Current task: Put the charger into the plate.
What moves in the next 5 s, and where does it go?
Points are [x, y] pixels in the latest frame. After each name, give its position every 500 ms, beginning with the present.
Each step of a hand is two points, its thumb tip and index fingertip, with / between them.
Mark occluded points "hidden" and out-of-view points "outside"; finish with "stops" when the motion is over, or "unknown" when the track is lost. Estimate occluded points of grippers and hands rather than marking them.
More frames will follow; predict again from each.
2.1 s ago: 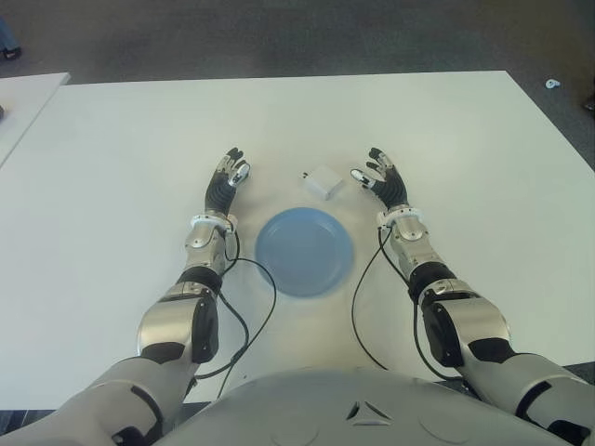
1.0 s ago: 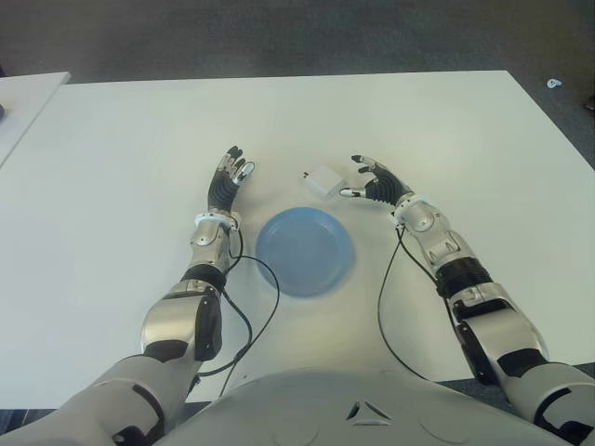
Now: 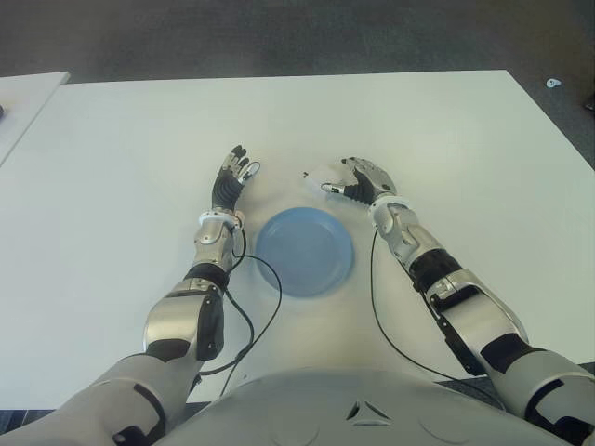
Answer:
right robot hand: [322, 187]/[342, 161] [317, 187]/[339, 161] [309, 186]/[334, 160] [303, 184]/[330, 160] [299, 183]/[327, 160] [291, 182]/[317, 160] [288, 183]/[314, 159] [284, 179]/[309, 152] [283, 180]/[308, 152] [289, 184]/[311, 152] [303, 190]/[324, 159]

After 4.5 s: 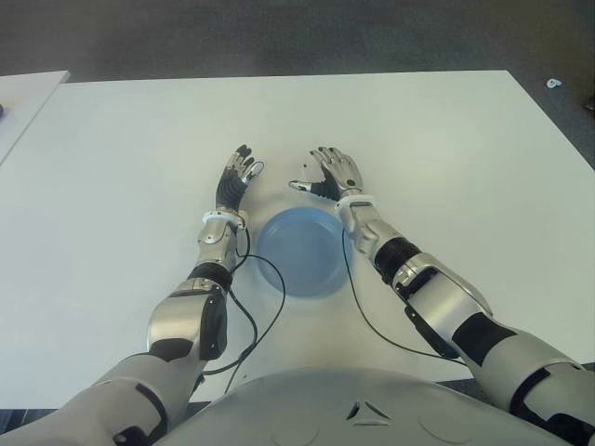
right robot hand: [289, 184]/[311, 152] [303, 190]/[324, 159] [315, 195]/[335, 164] [320, 198]/[336, 166] [321, 201]/[335, 167] [319, 199]/[332, 164] [318, 197]/[330, 161] [317, 194]/[328, 157] [315, 192]/[327, 153] stops

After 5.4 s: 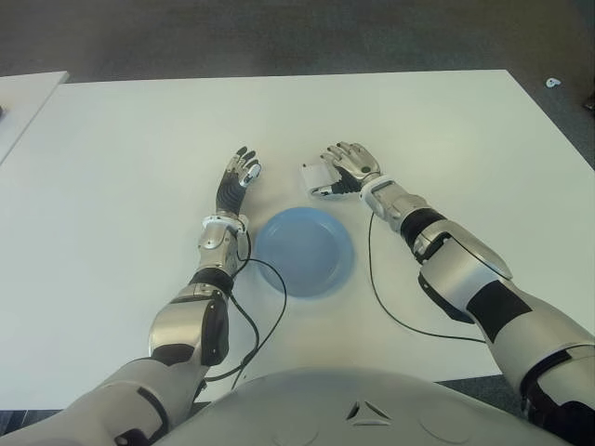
white charger: [317, 179] [317, 179] [318, 179] [317, 180] [315, 182] [315, 182] [319, 185] [320, 185] [320, 184] [323, 174] [326, 152]
right robot hand: [311, 193]/[321, 156] [310, 196]/[319, 159] [309, 201]/[316, 162] [308, 203]/[313, 163] [307, 204]/[311, 164] [306, 204]/[312, 165] [308, 204]/[320, 168] [308, 204]/[321, 168] [309, 204]/[322, 168] [313, 196]/[325, 158] [317, 173]/[330, 132]

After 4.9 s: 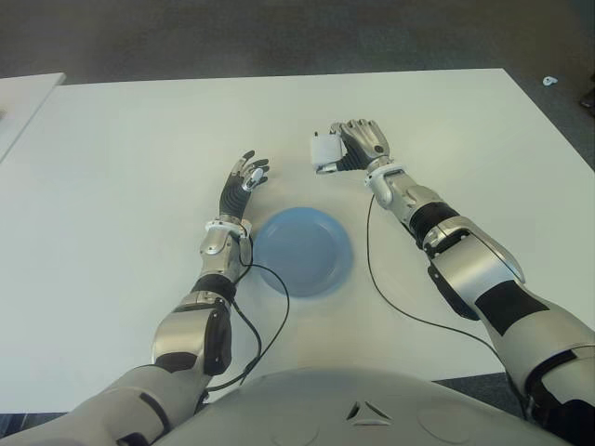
white charger: [326, 151] [324, 156] [323, 161] [320, 198] [320, 217] [319, 230] [317, 225] [300, 238] stops
right robot hand: [317, 171]/[331, 131] [316, 179]/[328, 135] [315, 187]/[325, 138] [315, 222]/[320, 177] [318, 241]/[319, 196] [317, 251]/[317, 206] [315, 247]/[315, 203] [311, 237]/[303, 177] [311, 226]/[303, 165] [315, 215]/[309, 159] [320, 207]/[320, 158]

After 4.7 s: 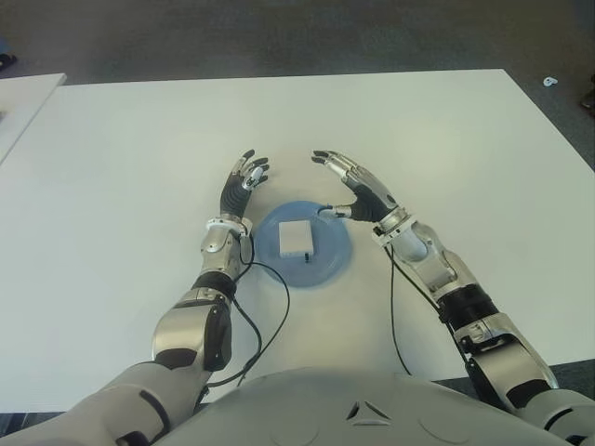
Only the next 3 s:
right robot hand: [318, 211]/[312, 158] [322, 205]/[325, 157] [326, 199]/[337, 157] [330, 193]/[350, 156] [334, 188]/[353, 155] [339, 182]/[357, 153] [343, 177]/[361, 151]

